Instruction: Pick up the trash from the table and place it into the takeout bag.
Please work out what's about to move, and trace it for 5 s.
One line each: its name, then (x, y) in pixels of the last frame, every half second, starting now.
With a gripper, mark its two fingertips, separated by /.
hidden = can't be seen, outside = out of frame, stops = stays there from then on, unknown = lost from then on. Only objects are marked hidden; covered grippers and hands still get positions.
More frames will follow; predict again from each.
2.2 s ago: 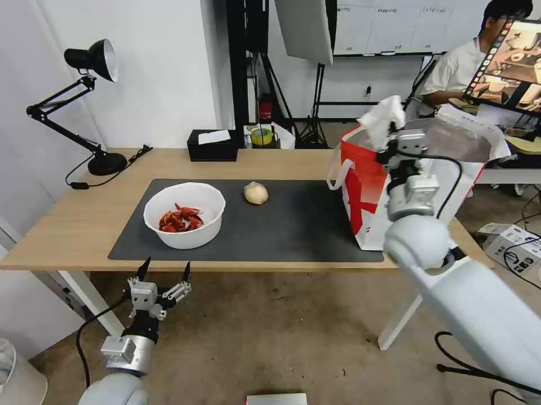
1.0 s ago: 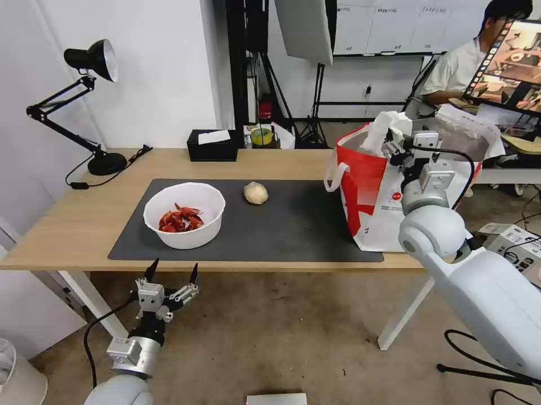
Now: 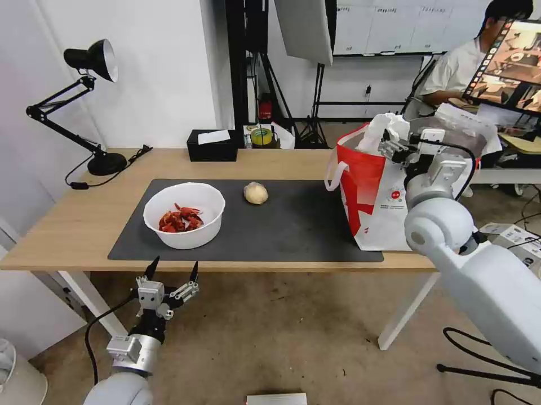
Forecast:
robot's left gripper: (158, 259)/(198, 263) (159, 260)/(199, 264) (159, 258)/(199, 262) (158, 256)/(198, 260) (155, 258)/(196, 262) (154, 271)/(194, 275) (152, 274)/(193, 278) (150, 268)/(191, 273) (145, 265)/(186, 271) (144, 267)/(185, 272) (138, 267)/(179, 271)
robot's right gripper: (431, 133)/(386, 131) (436, 132)/(394, 122) (437, 124)/(394, 116) (397, 153)/(357, 157) (408, 196)/(367, 207) (416, 263)/(380, 270) (404, 263)/(369, 271) (356, 247)/(323, 257) (309, 211)/(277, 224) (283, 179)/(254, 185) (267, 181)/(240, 188)

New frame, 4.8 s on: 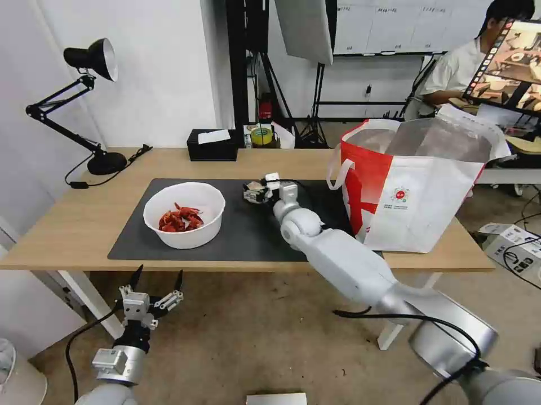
beige crumpled plastic wad: (256, 193) (256, 193) (255, 193) (254, 192) (264, 182) (324, 135) (385, 88) (418, 102) (412, 116) hidden hidden
robot's left gripper: (143, 268)/(184, 273) (134, 266)/(176, 270) (133, 267)/(175, 271) (133, 267)/(175, 271) (134, 266)/(176, 270) (137, 267)/(179, 271) (142, 268)/(185, 274) (152, 268)/(194, 274) stops
robot's right gripper: (274, 179)/(247, 185) (266, 183)/(240, 190) (268, 187)/(241, 195) (267, 191)/(246, 197) (267, 189)/(261, 190) (292, 153)/(289, 154) (385, 98)/(382, 99) (418, 113)/(412, 113) (424, 124)/(394, 124) (430, 128)/(386, 127) (437, 128)/(392, 127)

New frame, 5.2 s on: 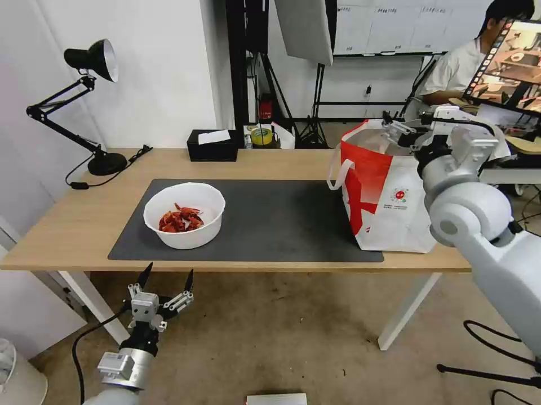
robot's left gripper: (151, 266)/(193, 271) (150, 263)/(192, 269) (149, 267)/(192, 272) (149, 270)/(192, 276) (140, 240)/(183, 245) (131, 201)/(169, 206) (121, 197)/(154, 198) (132, 217)/(163, 214) (136, 221)/(167, 216) (144, 219)/(166, 215) (156, 218)/(161, 217)
robot's right gripper: (430, 114)/(385, 113) (385, 150)/(348, 161) (395, 250)/(360, 261) (395, 266)/(356, 273) stops

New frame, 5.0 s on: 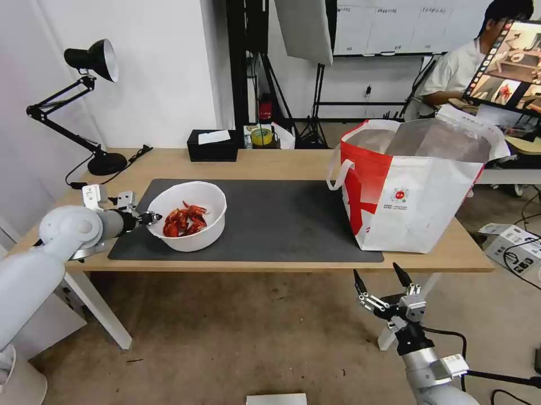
white bowl of crayfish shells: (187, 216) (198, 208) (256, 165) (322, 128) (383, 98) (406, 103) (395, 111) (392, 124) (393, 139) (389, 158) (381, 172)
robot's left gripper: (156, 218)/(161, 217) (167, 206)/(168, 206) (221, 158)/(221, 158) (290, 86)/(290, 86) (337, 89)/(337, 89) (358, 96)/(358, 96) (350, 104)/(350, 104) (356, 108)/(356, 108) (379, 110)/(379, 110) (375, 117)/(395, 120) (350, 115)/(389, 120)

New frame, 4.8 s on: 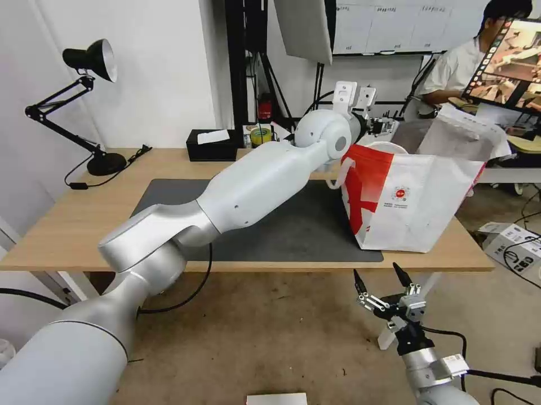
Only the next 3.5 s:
robot's left gripper: (363, 118)/(395, 122) (323, 111)/(361, 117) (255, 128)/(291, 138) (191, 183)/(226, 195) (137, 240)/(176, 246) (137, 259)/(177, 262) (134, 272)/(174, 275) (135, 272)/(175, 275)

